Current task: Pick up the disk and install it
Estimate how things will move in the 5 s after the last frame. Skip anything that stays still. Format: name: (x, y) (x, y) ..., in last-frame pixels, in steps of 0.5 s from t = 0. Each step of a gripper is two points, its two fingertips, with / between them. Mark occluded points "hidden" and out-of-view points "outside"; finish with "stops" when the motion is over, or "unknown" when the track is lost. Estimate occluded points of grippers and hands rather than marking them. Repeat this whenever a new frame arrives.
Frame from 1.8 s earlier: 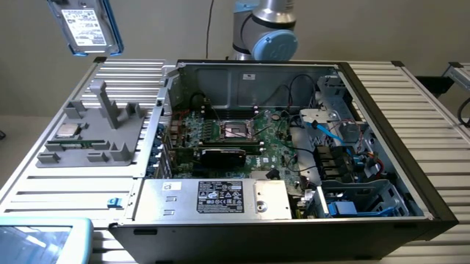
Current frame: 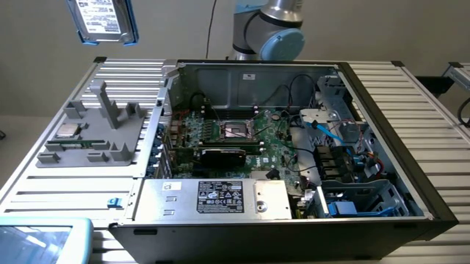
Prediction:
hard disk in blue caddy: (97, 1) (99, 1) (101, 1) (103, 1) (106, 2) (111, 2) (117, 3) (122, 4) (129, 5) (136, 7) (145, 8)

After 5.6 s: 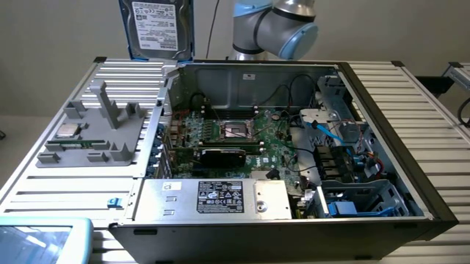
hard disk in blue caddy: (156, 10) (163, 11) (170, 12) (175, 12) (177, 12) (181, 12) (187, 12) (195, 13) (204, 14) (213, 15) (222, 16)
gripper: outside outside outside outside outside outside outside outside outside (188, 1)/outside (199, 2)/outside

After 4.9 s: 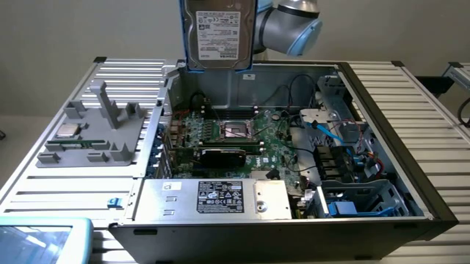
hard disk in blue caddy: (220, 15) (231, 16) (244, 18) (258, 20) (271, 22) (285, 25) (297, 28) (310, 31) (323, 34) (333, 39) (342, 44)
gripper: (197, 2)/outside (208, 2)/outside (222, 3)/outside (237, 5)/outside (251, 8)/(249, 1) (265, 10)/(261, 3) (281, 13)/(276, 6) (295, 16)/(289, 9) (307, 20)/(300, 12) (319, 25)/(311, 16) (332, 30)/(323, 20)

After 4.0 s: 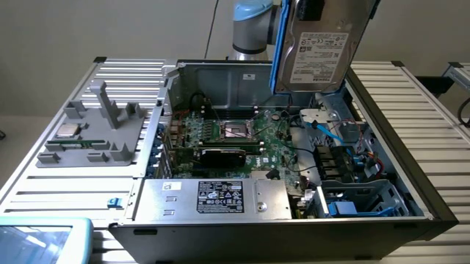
hard disk in blue caddy: (323, 34) (333, 39) (342, 44) (351, 49) (360, 55) (368, 61) (376, 68) (385, 74) (387, 78) (388, 81) (394, 85)
gripper: (307, 20)/(300, 12) (319, 25)/(311, 16) (332, 30)/(323, 20) (338, 35)/(329, 25) (343, 41)/(333, 31) (348, 47)/(338, 36) (362, 54)/(350, 42) (374, 61)/(361, 48) (376, 67)/(363, 53) (377, 68)/(364, 54) (383, 71)/(369, 56)

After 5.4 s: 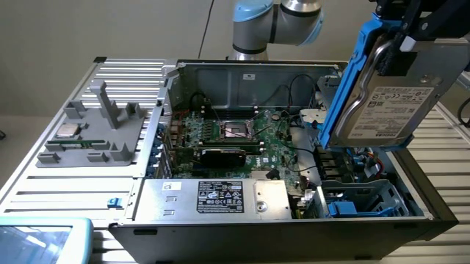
hard disk in blue caddy: (399, 87) (403, 94) (407, 100) (411, 107) (414, 114) (413, 121) (411, 128) (410, 135) (408, 142) stops
gripper: (388, 73)/(374, 58) (399, 75)/(383, 60) (403, 83)/(388, 67) (405, 94)/(390, 78) (406, 105)/(392, 88) (403, 115)/(390, 97) (400, 123)/(387, 105) (397, 130)/(385, 112) (398, 136)/(387, 118) stops

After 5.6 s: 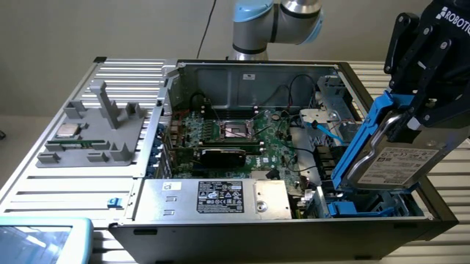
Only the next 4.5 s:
hard disk in blue caddy: (407, 144) (406, 144) (404, 146) (400, 149) (396, 153) (395, 154) (394, 156) stops
gripper: (398, 138)/(386, 120) (397, 138)/(386, 120) (396, 140)/(383, 122) (392, 144)/(380, 126) (388, 150)/(377, 132) (387, 152)/(376, 134) (386, 152)/(375, 134) (385, 153)/(374, 135) stops

